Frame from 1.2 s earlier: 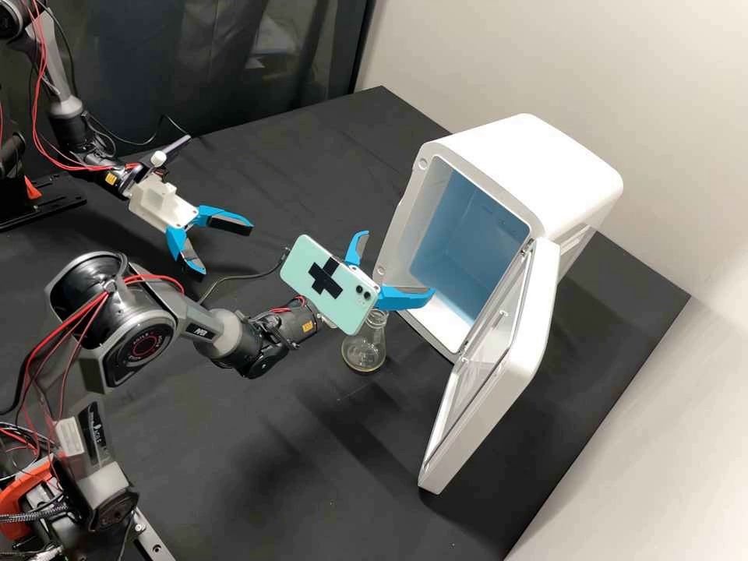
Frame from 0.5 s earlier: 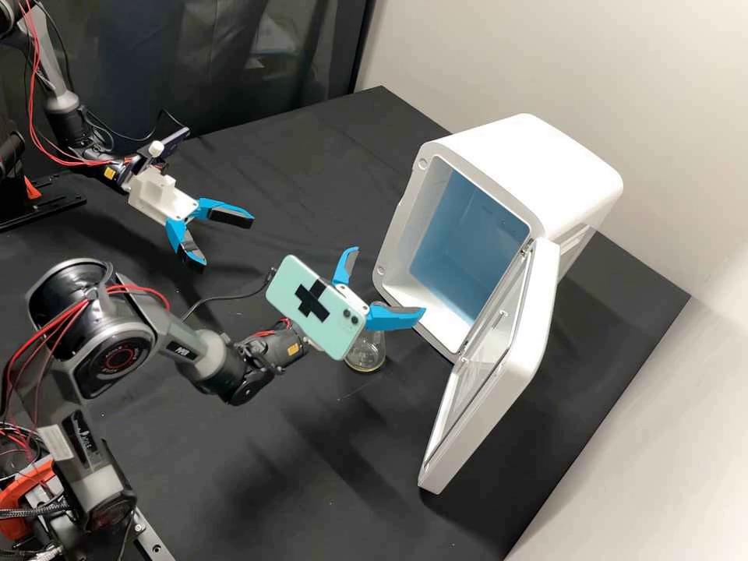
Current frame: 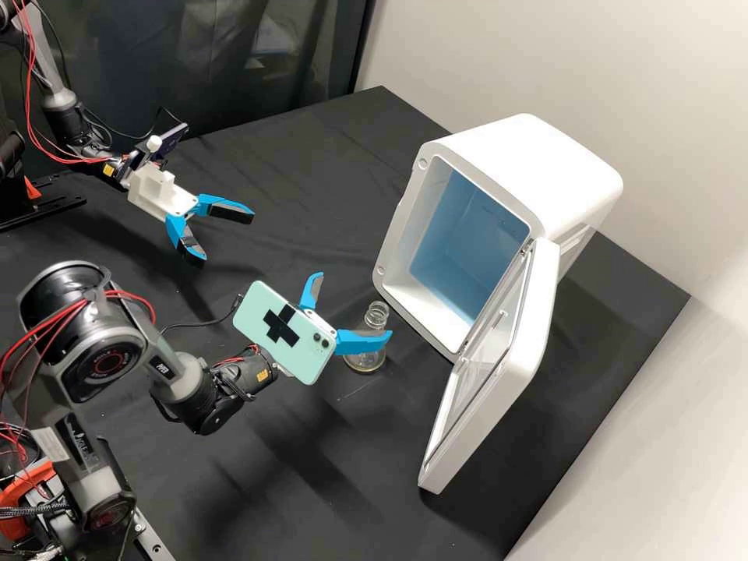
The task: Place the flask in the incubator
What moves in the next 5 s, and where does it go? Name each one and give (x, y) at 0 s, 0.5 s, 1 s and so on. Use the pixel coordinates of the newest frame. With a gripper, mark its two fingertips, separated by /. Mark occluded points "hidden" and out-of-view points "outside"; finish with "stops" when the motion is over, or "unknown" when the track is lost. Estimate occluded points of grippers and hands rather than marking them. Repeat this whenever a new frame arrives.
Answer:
clear glass conical flask: (367, 341) (367, 341) (367, 341) (367, 341) (373, 343) (378, 345) (378, 345) (378, 345) (378, 345) (379, 346) (389, 336)
right gripper: (321, 273)/(392, 333) (329, 304)/(392, 364) (345, 315)/(404, 375) (348, 315)/(408, 370) (355, 320)/(415, 374) (360, 323)/(420, 378) (359, 321)/(418, 377) (358, 319)/(415, 377) (362, 324)/(409, 371) (369, 328)/(405, 364) (379, 319)/(411, 353)

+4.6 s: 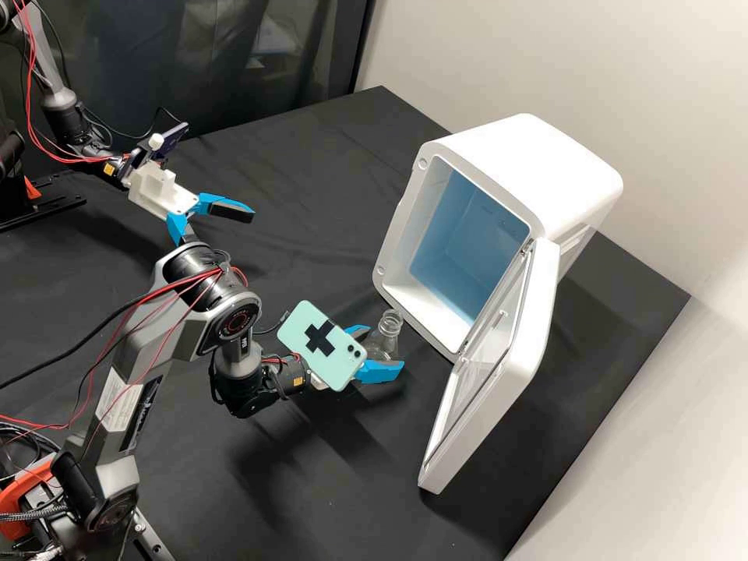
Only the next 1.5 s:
clear glass conical flask: (380, 346) (390, 335) (400, 323) (408, 314)
right gripper: (370, 328)/(404, 363) (380, 318)/(412, 351) (390, 307)/(420, 339) (397, 299)/(425, 330)

